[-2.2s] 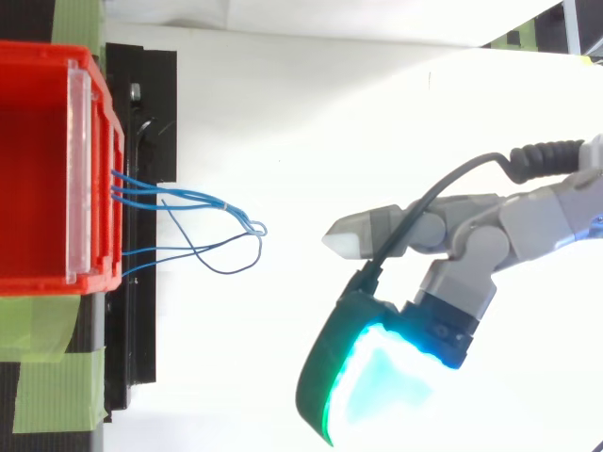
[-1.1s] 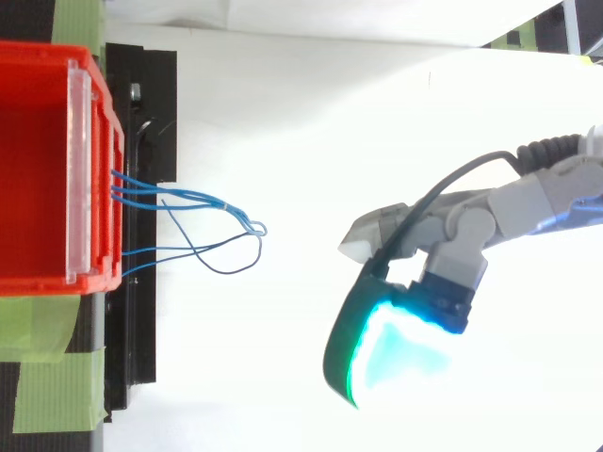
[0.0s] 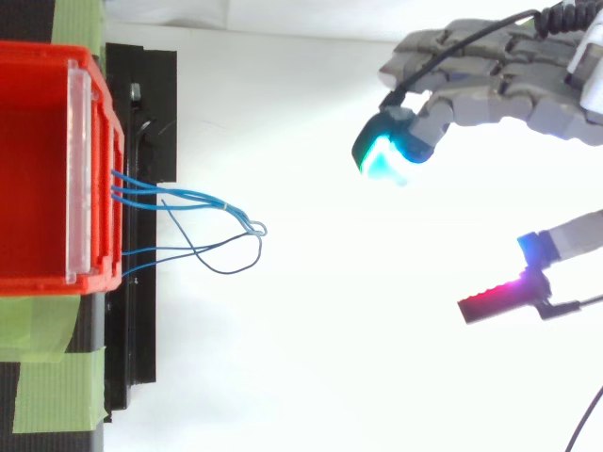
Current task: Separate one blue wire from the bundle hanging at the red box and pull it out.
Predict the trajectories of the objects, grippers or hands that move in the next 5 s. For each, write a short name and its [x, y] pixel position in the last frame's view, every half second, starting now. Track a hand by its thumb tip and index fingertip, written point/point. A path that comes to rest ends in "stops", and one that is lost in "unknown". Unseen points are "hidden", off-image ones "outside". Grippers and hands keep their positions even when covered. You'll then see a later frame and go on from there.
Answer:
blue wire bundle: [195, 219] [195, 219] [195, 219] [195, 219] [195, 219] [195, 220] [197, 223] [198, 225] [204, 234] stops
five-fingered robot hand: [459, 297]/[373, 183] [399, 239]/[344, 123] [328, 234]/[290, 125] [284, 261]/[246, 152] [257, 280]/[220, 173] [240, 297]/[202, 188] [231, 300]/[195, 193] [222, 302]/[188, 199] [222, 302]/[204, 213] [221, 298]/[205, 216] [221, 290]/[206, 216]

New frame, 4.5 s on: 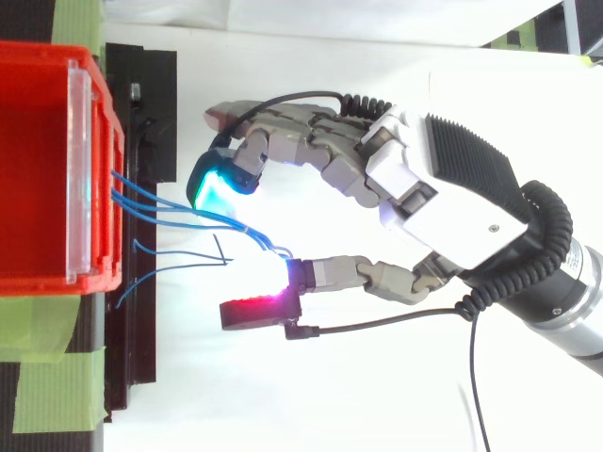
blue wire bundle: [204, 235] [204, 236] [204, 236] [204, 237] [199, 239] [196, 238] [196, 246] [196, 264] [196, 281] [201, 303] [209, 323]
five-fingered robot hand: [221, 298]/[205, 216] [221, 290]/[206, 216] [221, 282]/[207, 217] [221, 273]/[205, 218] [217, 262]/[197, 219] [216, 259]/[191, 220] [217, 269]/[189, 232] [222, 288]/[188, 256] [227, 306]/[187, 280] [240, 337]/[197, 324] [255, 367]/[211, 369]

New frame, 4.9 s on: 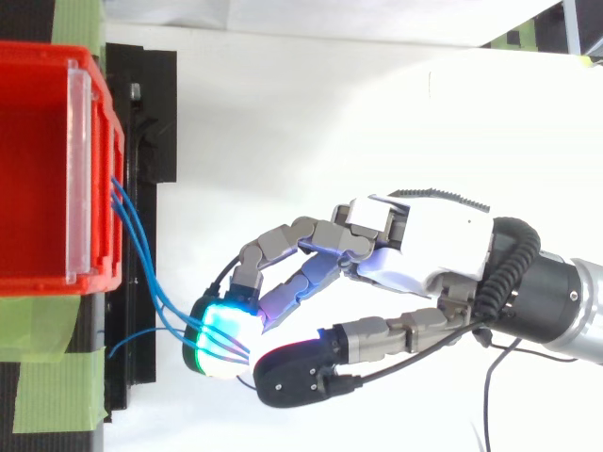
blue wire bundle: [207, 324] [214, 320] [221, 315] [228, 314] [231, 313] [236, 302] [247, 288] [258, 274] [269, 260] [272, 248] [274, 236]
five-fingered robot hand: [255, 369]/[210, 370] [255, 361]/[213, 367] [255, 352]/[216, 363] [254, 347]/[218, 362] [247, 339]/[210, 356] [249, 324]/[213, 342] [264, 308]/[229, 325] [282, 292]/[247, 306] [301, 275]/[265, 287] [303, 258]/[264, 273] [306, 242]/[264, 258]

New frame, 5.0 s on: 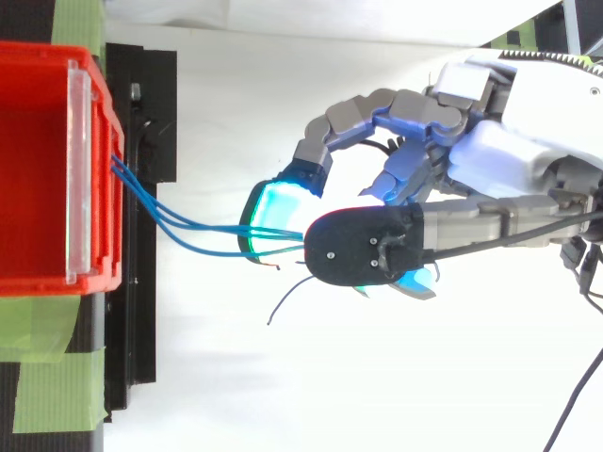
blue wire bundle: [274, 236] [274, 237] [274, 239] [274, 240] [274, 241] [274, 245] stops
five-fingered robot hand: [306, 242]/[264, 258] [305, 243]/[264, 259] [304, 245]/[264, 259] [302, 250]/[266, 257] [301, 253]/[266, 257] [300, 258]/[265, 262] [300, 263]/[264, 266] stops

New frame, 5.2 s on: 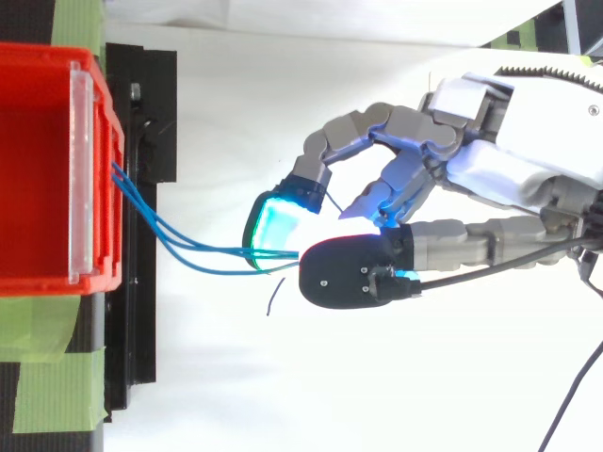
blue wire bundle: [270, 248] [281, 231] [290, 219] [295, 218] [294, 212] [295, 198] [296, 197] [296, 209] [298, 240] [299, 252] [300, 251]
five-fingered robot hand: [301, 264]/[266, 268] [313, 242]/[286, 247] [322, 225]/[302, 230] [329, 223]/[300, 228] [323, 220]/[289, 215] [316, 207]/[287, 194] [316, 210]/[290, 193] [318, 229]/[289, 207] [326, 275]/[290, 253] [330, 295]/[292, 271] [343, 326]/[292, 271]

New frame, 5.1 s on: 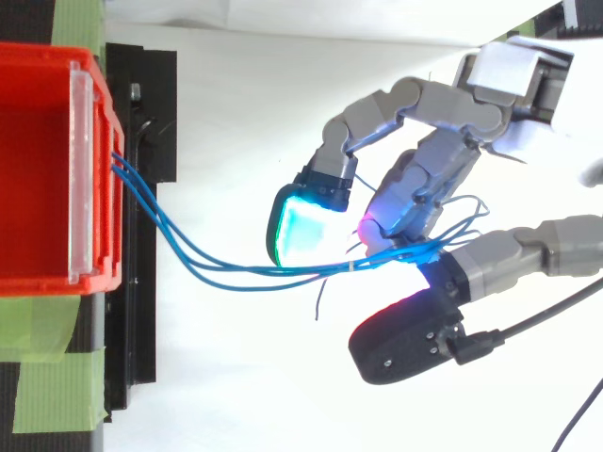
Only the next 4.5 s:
blue wire bundle: [301, 251] [303, 252] [303, 253] [300, 252] [297, 251] [298, 252] [307, 253] [311, 253] stops
five-fingered robot hand: [346, 333]/[292, 271] [344, 331]/[301, 275] [335, 312]/[304, 276] [335, 310]/[304, 275] [336, 312]/[304, 275] [338, 316]/[307, 276] [344, 329]/[308, 277] [342, 325]/[308, 277] [343, 327]/[308, 279] [340, 320]/[309, 278]

